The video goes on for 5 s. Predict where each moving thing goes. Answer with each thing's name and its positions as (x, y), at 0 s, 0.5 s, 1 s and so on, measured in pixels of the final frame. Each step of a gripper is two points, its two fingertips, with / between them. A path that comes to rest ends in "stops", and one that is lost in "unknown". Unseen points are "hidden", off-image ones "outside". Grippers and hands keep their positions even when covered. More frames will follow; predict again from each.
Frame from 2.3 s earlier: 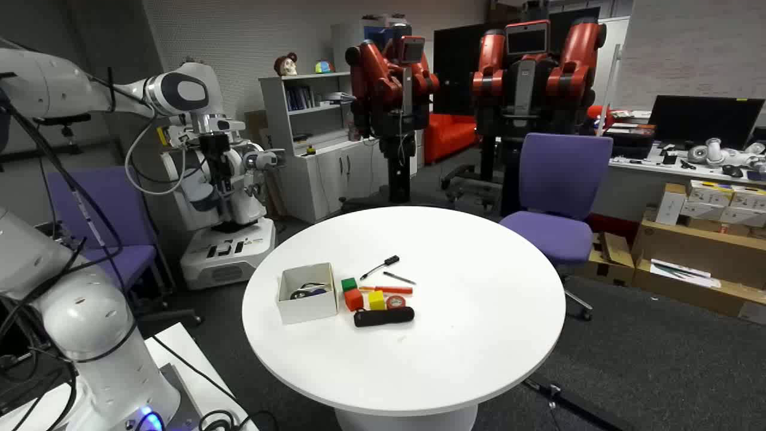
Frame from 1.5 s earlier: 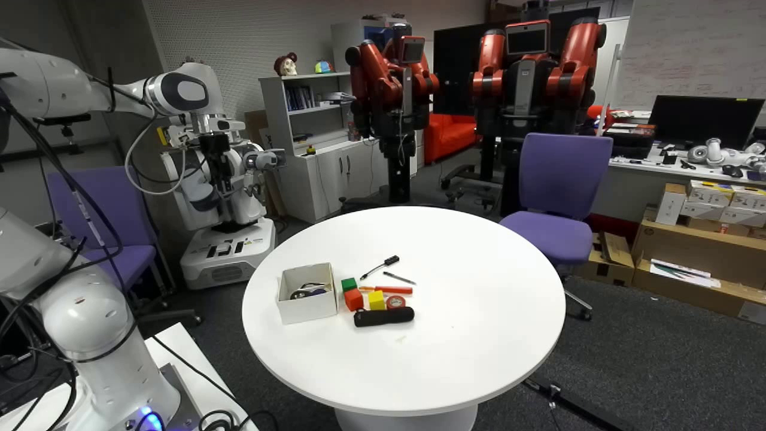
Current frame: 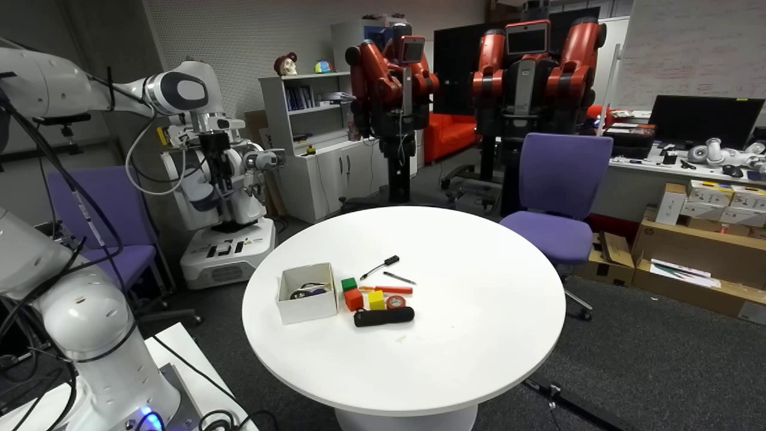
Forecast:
gripper: (232, 192)/(225, 189) (254, 188)/(251, 182) (292, 200)/(292, 190) (327, 225)/(328, 211) (341, 245)/(342, 227) (341, 244)/(342, 226) (355, 251)/(358, 233) (357, 282)/(361, 265) (366, 301)/(365, 285) (368, 298)/(367, 282) (375, 297)/(374, 280)

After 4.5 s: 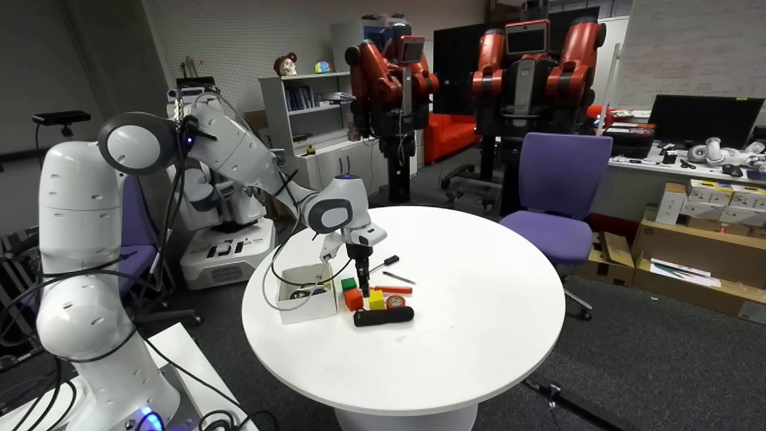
yellow block: (376, 300) (376, 300) (376, 300) (376, 300) (377, 300) (372, 296) (353, 286) (333, 276) (317, 273) (316, 283) (317, 285)
gripper: (368, 297)/(367, 282) (375, 298)/(374, 280) (371, 303)/(371, 284) (374, 309)/(374, 290) (378, 313)/(377, 296) (376, 302)/(375, 291) (366, 281)/(364, 272) (340, 268)/(337, 259) (318, 276)/(318, 267) (316, 287)/(318, 279) (318, 290)/(321, 275)

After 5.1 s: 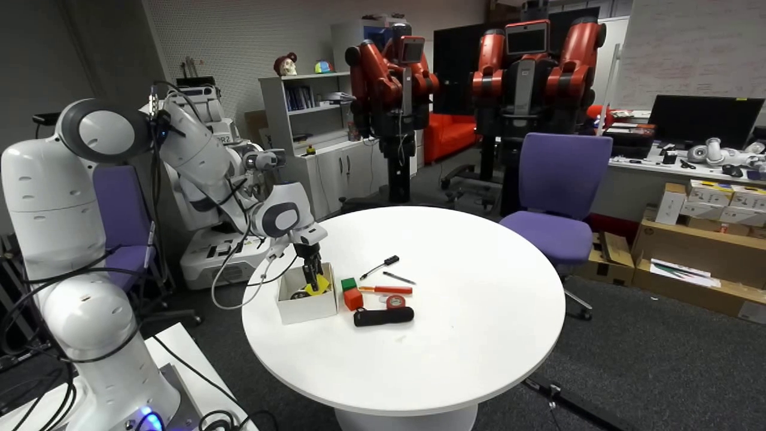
red block: (353, 299) (353, 299) (353, 299) (353, 299) (353, 299) (353, 299) (353, 299) (353, 299) (353, 299) (355, 289) (354, 266)
gripper: (318, 290)/(321, 275) (329, 286)/(332, 270) (342, 282)/(347, 264) (348, 295)/(352, 277) (352, 301)/(354, 282) (355, 301)/(357, 283) (357, 306)/(357, 288) (357, 303)/(357, 288) (359, 301)/(358, 291) (361, 296)/(360, 286) (364, 265)/(363, 255)

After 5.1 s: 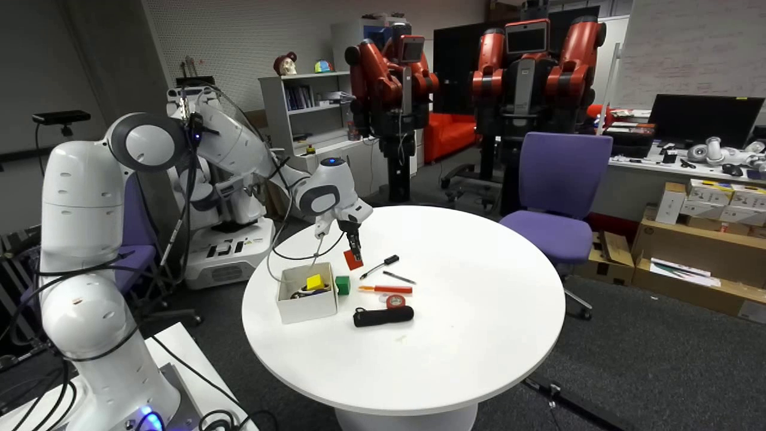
red block: (353, 259) (320, 260) (309, 271) (300, 281) stops
gripper: (361, 260)/(359, 250) (329, 260)/(327, 251) (313, 268)/(312, 256) (312, 266)/(314, 252) (333, 264)/(335, 249) (353, 276)/(354, 261) (355, 276)/(356, 261) (356, 281)/(359, 265) (355, 286)/(358, 270) (349, 286)/(352, 271) (349, 293)/(351, 278)

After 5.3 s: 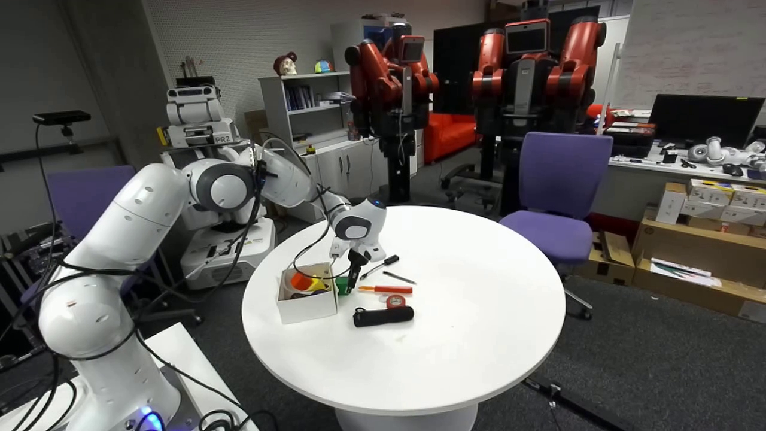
green block: (342, 285) (342, 285) (342, 285) (345, 284) (343, 278) (332, 266) (321, 254) (316, 261) (314, 282) stops
gripper: (349, 294)/(351, 279) (346, 290)/(348, 275) (343, 291)/(344, 280) (344, 290)/(345, 282) (349, 278)/(350, 269) (356, 248)/(355, 240) (328, 248)/(329, 240) (314, 265)/(316, 258) (314, 271)/(318, 260) (332, 274)/(340, 263) (364, 286)/(374, 272)

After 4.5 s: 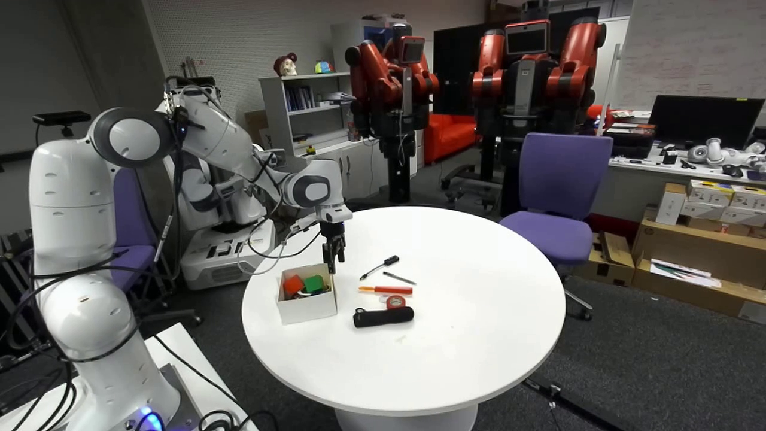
long black pouch: (384, 316) (384, 316) (384, 316) (384, 316) (384, 316) (384, 315) (382, 304) (374, 277) (347, 254) (325, 259) (315, 266)
gripper: (334, 274)/(343, 263) (366, 288)/(376, 273) (376, 315)/(381, 296) (372, 322)/(374, 304) (377, 327)/(379, 309) (380, 326)/(381, 314) (380, 320)/(380, 310) (372, 287)/(371, 278) (345, 263)/(345, 256) (323, 267)/(322, 260) (310, 274)/(311, 268)

